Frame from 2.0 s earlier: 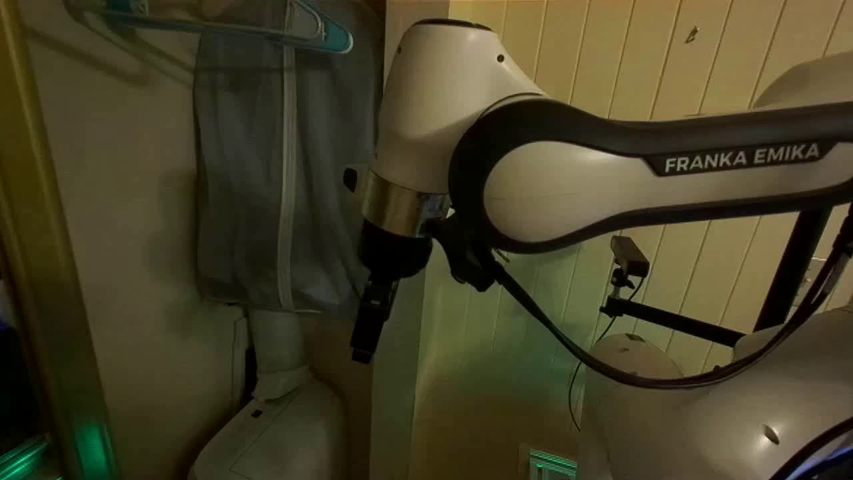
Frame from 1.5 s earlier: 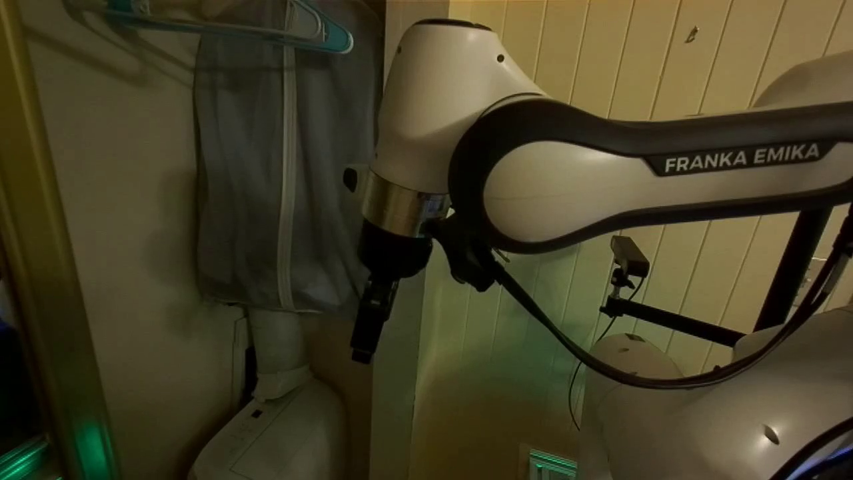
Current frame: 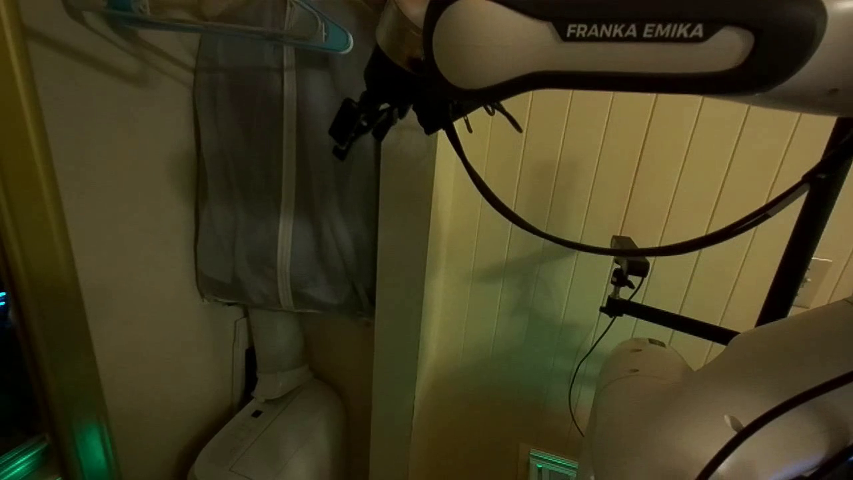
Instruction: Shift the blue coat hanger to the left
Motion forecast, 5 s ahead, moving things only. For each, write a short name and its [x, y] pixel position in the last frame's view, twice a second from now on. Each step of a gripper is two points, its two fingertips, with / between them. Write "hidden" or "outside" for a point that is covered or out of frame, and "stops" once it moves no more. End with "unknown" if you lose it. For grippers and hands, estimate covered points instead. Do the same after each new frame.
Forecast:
gripper: [377, 138]/[341, 155] [377, 133]/[339, 149] [389, 91]/[353, 103] [382, 73]/[348, 85] [378, 64]/[345, 77] [368, 30]/[340, 45] [356, 26]/[327, 39] [352, 33]/[322, 44] [348, 30]/[318, 36] [341, 29]/[314, 32] [329, 38]/[317, 40]

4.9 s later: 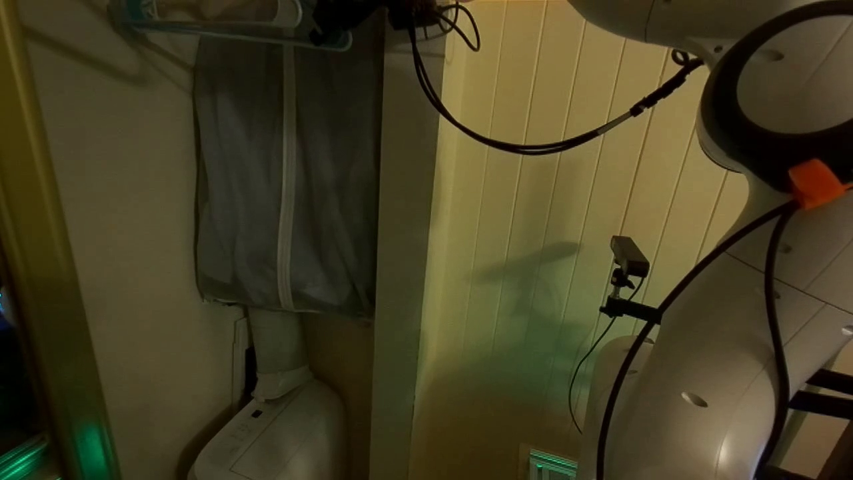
blue coat hanger: [243, 17] [261, 19] [260, 15] [257, 11] [283, 27] [316, 48] [349, 69] [335, 70] [273, 27] hidden hidden
gripper: [330, 38]/[316, 40] [325, 36]/[323, 36] [326, 6]/[324, 6] [351, 12]/[349, 12] [396, 44]/[395, 43] [453, 69]/[452, 68] [473, 74]/[473, 73] [474, 72]/[475, 71] [465, 11]/[467, 9] outside outside

